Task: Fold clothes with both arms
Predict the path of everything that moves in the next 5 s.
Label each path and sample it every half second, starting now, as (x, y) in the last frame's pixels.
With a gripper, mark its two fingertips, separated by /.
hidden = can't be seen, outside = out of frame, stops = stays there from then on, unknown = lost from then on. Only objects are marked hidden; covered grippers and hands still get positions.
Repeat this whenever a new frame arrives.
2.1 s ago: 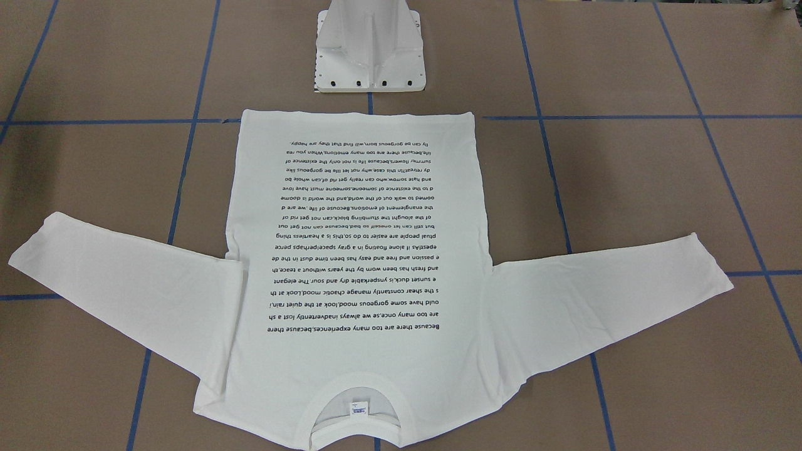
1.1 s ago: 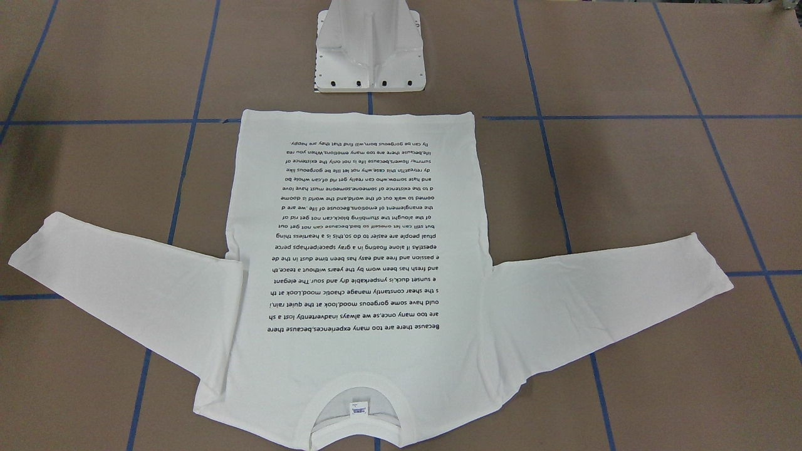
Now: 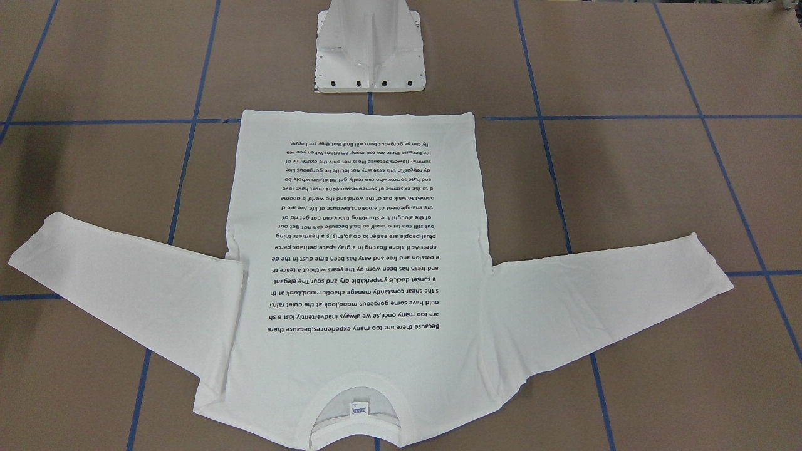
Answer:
white long-sleeved shirt with black text: (362, 279) (362, 279) (362, 279) (362, 279) (363, 279) (363, 278) (371, 279) (381, 279) (386, 280) stops
robot's right gripper: outside (19, 263)/outside (30, 262)/outside (26, 262)/(2, 262) (19, 264)/(19, 264) (40, 250)/(40, 251) (151, 239)/(150, 239) (277, 268)/(277, 268) (392, 276)/(391, 276) (455, 266)/(454, 266) (480, 265)/(479, 265)

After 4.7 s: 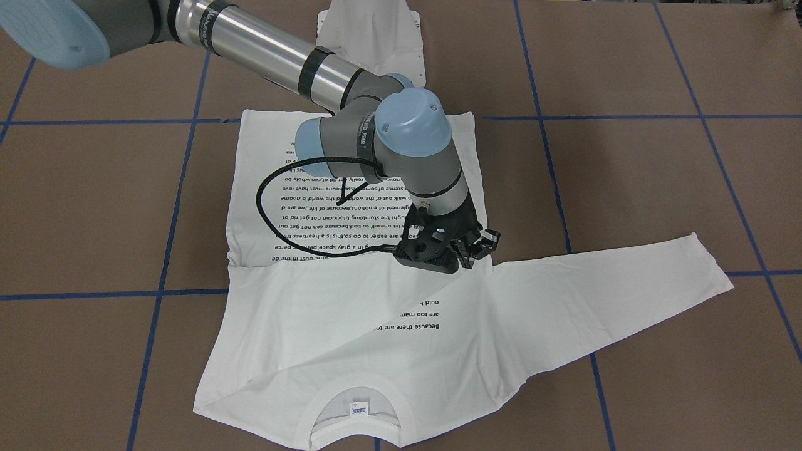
robot's left gripper: outside outside outside outside/(794, 216) (773, 267)/(731, 261) (746, 275)/(712, 271) (738, 278)/(709, 275) (734, 279)/(707, 277) (734, 281)/(710, 278) stops
robot's right gripper: (469, 265)/(468, 265) (485, 265)/(484, 265) (489, 271)/(483, 269) (516, 266)/(471, 254) (427, 258)/(385, 243) (327, 260)/(288, 247) (315, 261)/(276, 249) stops

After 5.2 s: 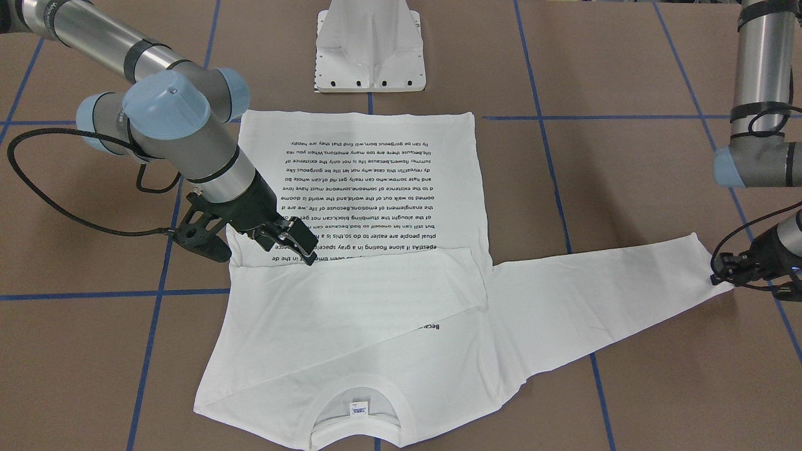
robot's left gripper: (734, 283)/(712, 281) (730, 283)/(714, 281) (722, 281)/(722, 281) (721, 283)/(721, 283) (726, 284)/(716, 283) (731, 285)/(711, 282) (728, 286)/(712, 285) (719, 287)/(719, 287) (720, 289)/(718, 289) (743, 302)/(724, 293) (728, 295)/(712, 285)

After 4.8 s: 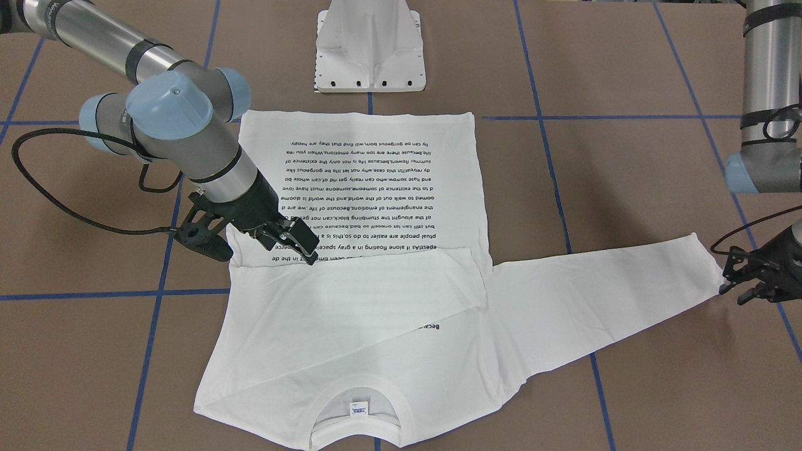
white long-sleeved shirt with black text: (392, 281) (392, 281) (392, 281) (392, 281) (392, 281) (392, 281) (392, 281) (389, 281) (384, 281) (377, 280) (365, 280)
robot's left gripper: (738, 301)/(720, 291) (738, 292)/(722, 282) (770, 301)/(746, 291) (751, 291)/(729, 287) (739, 286)/(719, 283) (729, 282)/(711, 279) (720, 281)/(717, 280) (705, 279)/(705, 279) (649, 263)/(649, 263) (521, 232)/(520, 232) (382, 214)/(382, 214)
robot's right gripper: (313, 260)/(274, 248) (313, 260)/(275, 247) (313, 260)/(275, 247) (314, 259)/(276, 246) (314, 258)/(275, 245) (313, 253)/(274, 241) (312, 253)/(273, 241) (305, 256)/(267, 243) (228, 265)/(190, 253) (109, 267)/(69, 258) (67, 262)/(25, 255)

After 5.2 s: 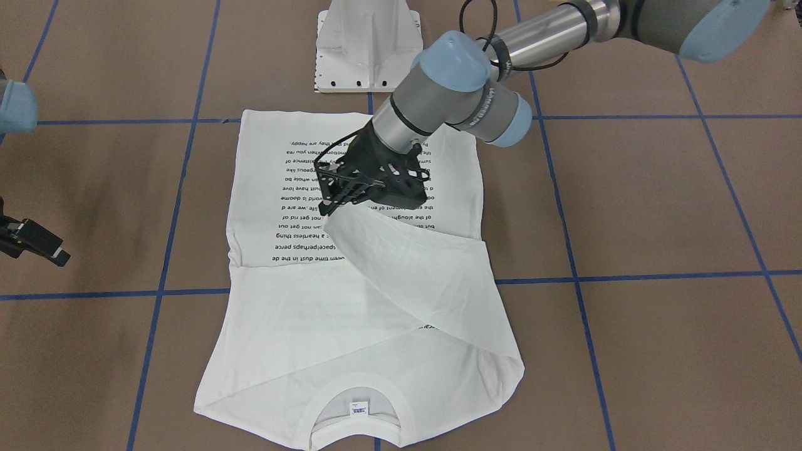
robot's left gripper: (325, 213)/(324, 213) (270, 215)/(269, 214) (251, 222)/(251, 222) (241, 233)/(226, 232) (253, 228)/(219, 225) (329, 218)/(296, 212) (417, 182)/(384, 172) (432, 182)/(398, 173) (434, 182)/(400, 173) stops
robot's right gripper: (65, 261)/(23, 254) (62, 260)/(20, 252) (60, 259)/(19, 250) (60, 259)/(18, 250) (70, 251)/(30, 242) (151, 225)/(120, 211) (225, 156)/(198, 141) (255, 123)/(234, 108) (259, 121)/(238, 106) (258, 119)/(242, 107) (248, 115)/(248, 115)

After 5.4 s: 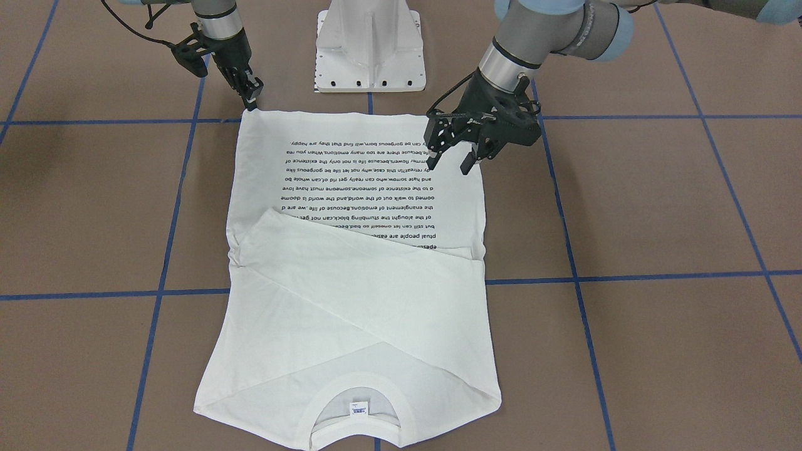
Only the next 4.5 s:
white long-sleeved shirt with black text: (356, 278) (356, 278) (356, 278) (356, 278) (356, 277) (356, 274) (356, 269) (358, 260) (359, 271) (361, 298)
robot's left gripper: (461, 172)/(431, 167) (472, 138)/(449, 140) (477, 123)/(458, 128) (478, 116)/(462, 122) (473, 117)/(465, 120) (464, 111)/(464, 111) (456, 80)/(456, 80) (453, 73)/(453, 73) (463, 136)/(463, 136) (490, 214)/(489, 214)
robot's right gripper: (252, 110)/(252, 110) (252, 111)/(252, 111) (252, 112)/(251, 112) (253, 112)/(252, 111) (253, 111)/(253, 110) (253, 109)/(253, 108) (253, 95)/(253, 95) (248, 92)/(247, 91) (242, 138)/(241, 138) (215, 217)/(215, 217)

